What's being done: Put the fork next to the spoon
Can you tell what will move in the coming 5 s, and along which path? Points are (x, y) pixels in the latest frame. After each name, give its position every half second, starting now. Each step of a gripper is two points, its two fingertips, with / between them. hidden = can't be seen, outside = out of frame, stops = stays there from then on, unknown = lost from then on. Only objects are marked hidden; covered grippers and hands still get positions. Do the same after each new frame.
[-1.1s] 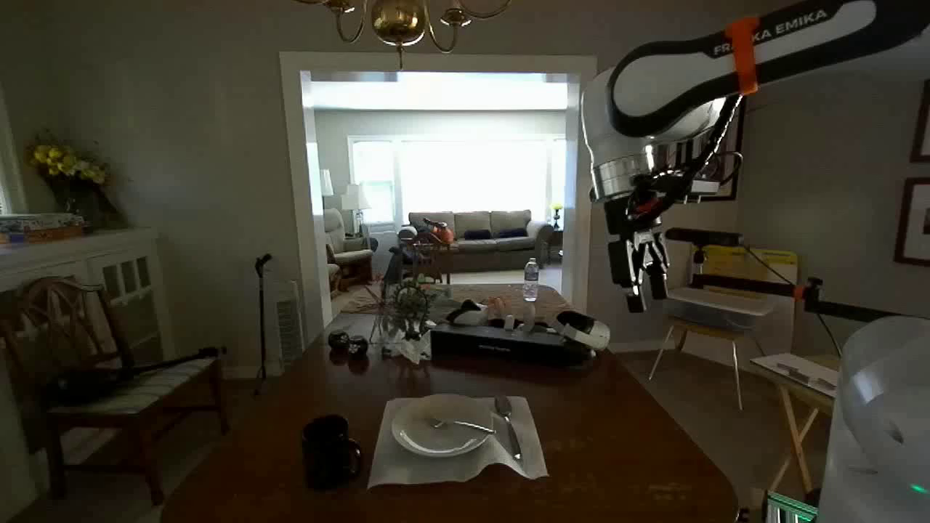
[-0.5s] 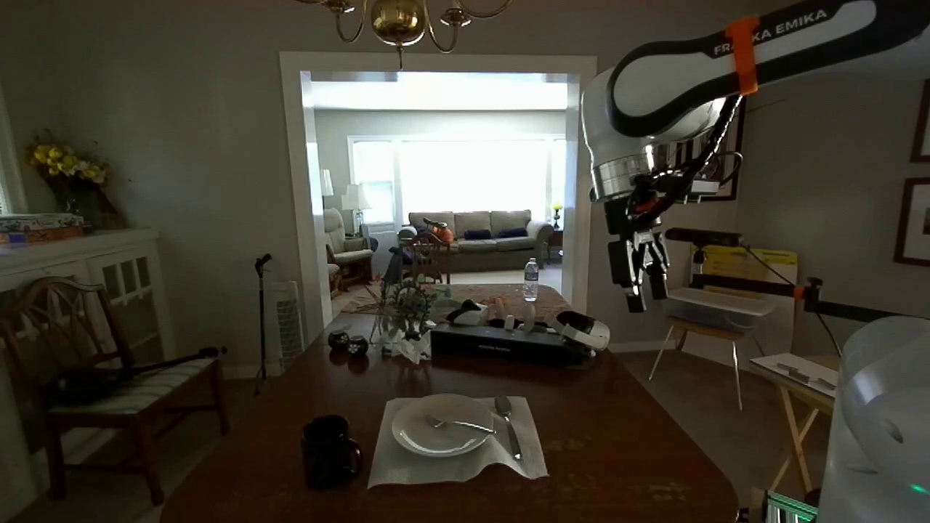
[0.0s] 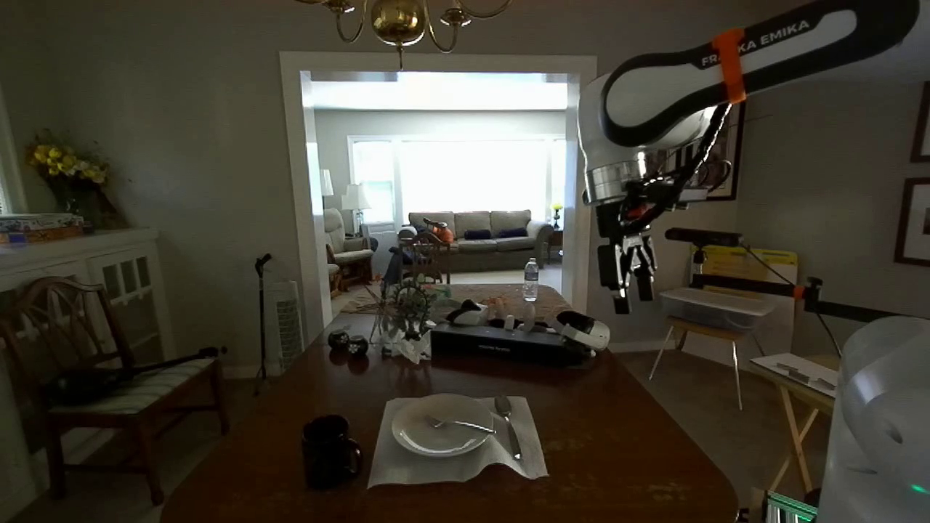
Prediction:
gripper: (648, 301)/(626, 314) (580, 304)/(563, 319) (534, 332)/(517, 349) (512, 364)/(489, 381) (511, 359)/(488, 376) (495, 373)/(470, 389) (477, 397)/(455, 415) (471, 408)/(450, 427) (460, 420)/(450, 429) (461, 425)/(451, 434) (456, 428)/(454, 430)

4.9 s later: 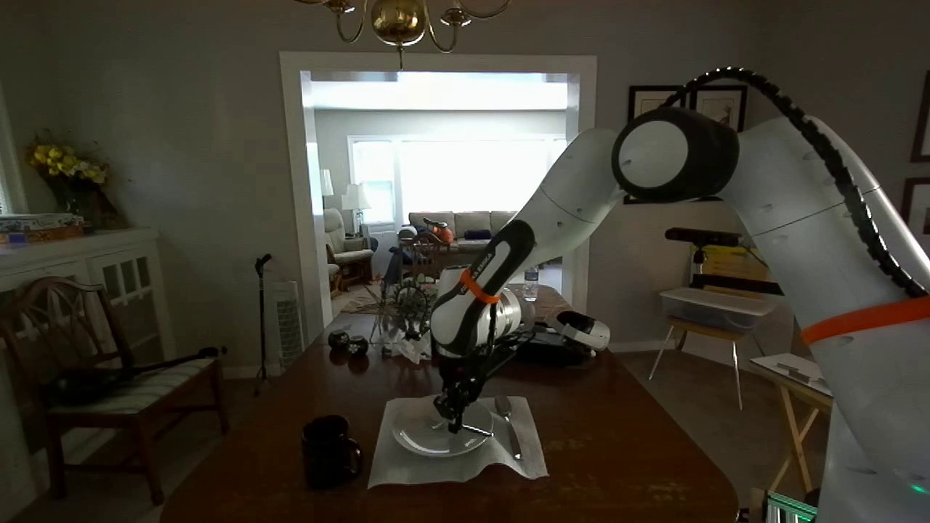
silver fork: (461, 426) (461, 416) (487, 400) (512, 401) (527, 402) (527, 402) (529, 409) (526, 417) (520, 425) (515, 427) (513, 428)
gripper: (457, 428)/(454, 431) (456, 417)/(453, 420) (483, 401)/(479, 402) (514, 402)/(510, 402) (530, 404)/(525, 405) (528, 403)/(524, 404) (529, 408)/(525, 408) (528, 417)/(524, 417) (523, 421)/(519, 421) stops

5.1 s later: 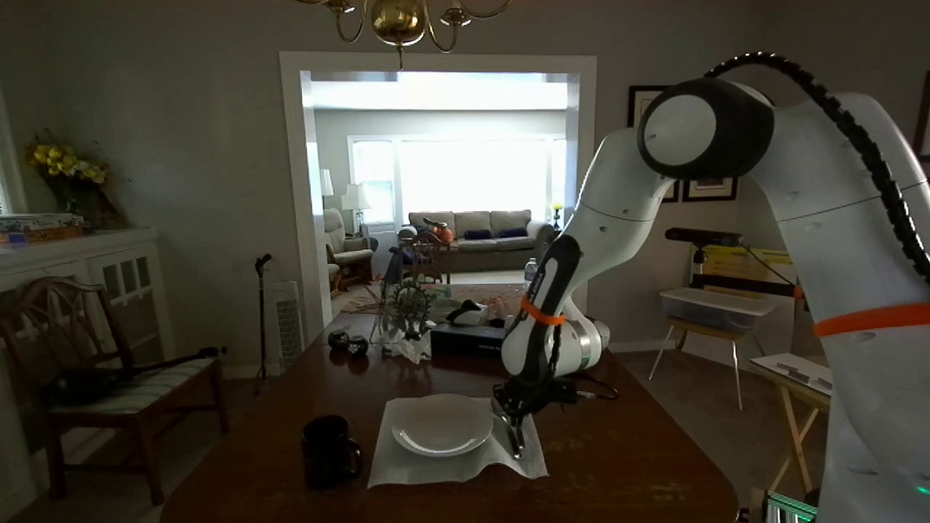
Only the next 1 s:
gripper: (517, 424)/(513, 424) (524, 421)/(507, 421) (547, 410)/(510, 411)

